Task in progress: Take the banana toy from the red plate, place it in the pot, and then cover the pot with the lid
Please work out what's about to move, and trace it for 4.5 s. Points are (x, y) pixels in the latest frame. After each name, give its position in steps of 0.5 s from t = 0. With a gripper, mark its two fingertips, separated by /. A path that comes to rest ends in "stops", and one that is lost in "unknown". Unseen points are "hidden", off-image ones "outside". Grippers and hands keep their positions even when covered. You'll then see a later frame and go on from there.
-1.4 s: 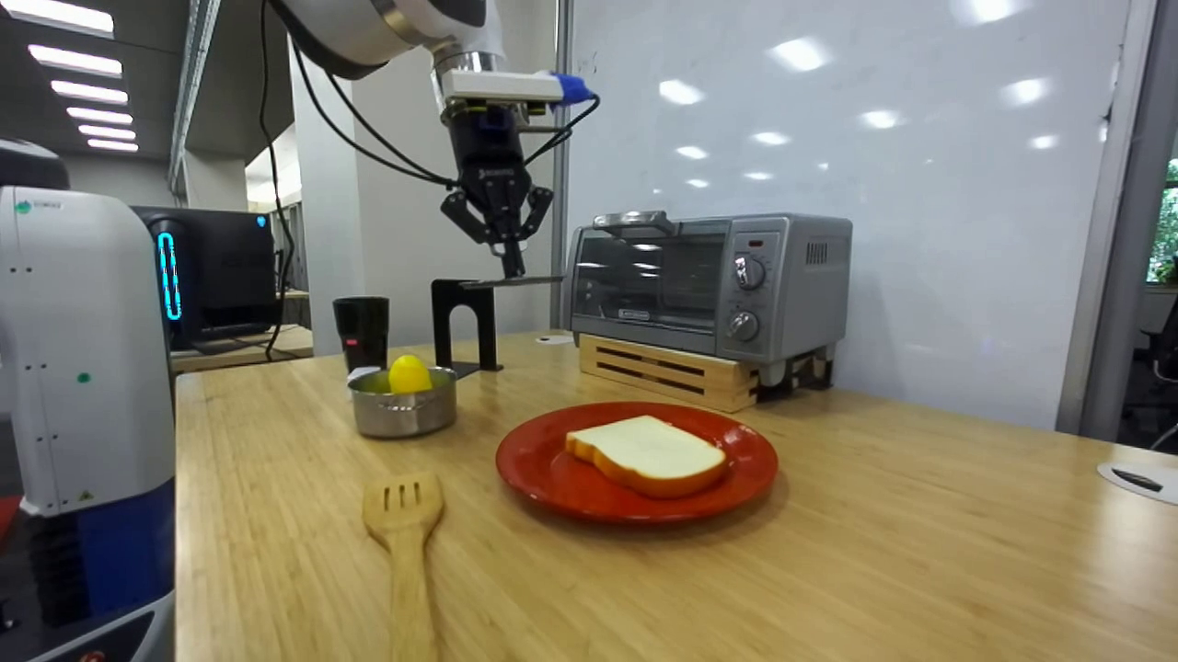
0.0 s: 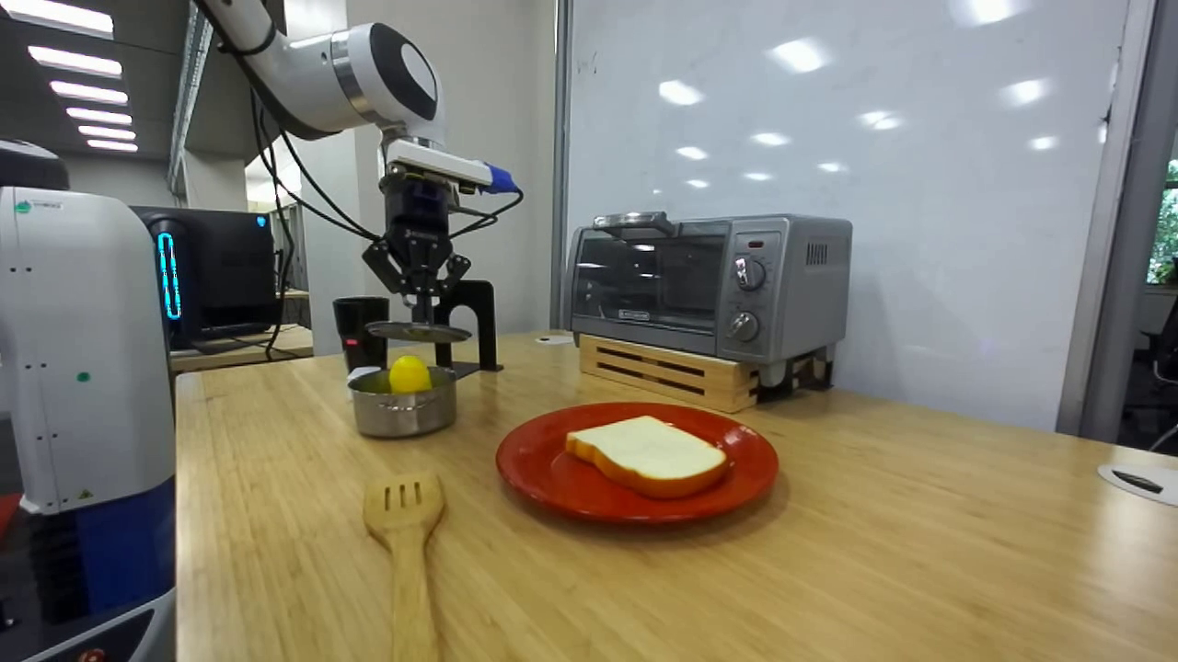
glass pot lid: (418, 331) (419, 344) (419, 357) (418, 362) stops
gripper: (423, 328)/(421, 328) (411, 337)/(408, 337) (416, 356)/(413, 356) (428, 356)/(426, 356) (425, 356)/(422, 356) (422, 357)/(417, 357) (444, 359)/(406, 360) (468, 320)/(405, 324) (518, 222)/(450, 233) (606, 207)/(532, 222)

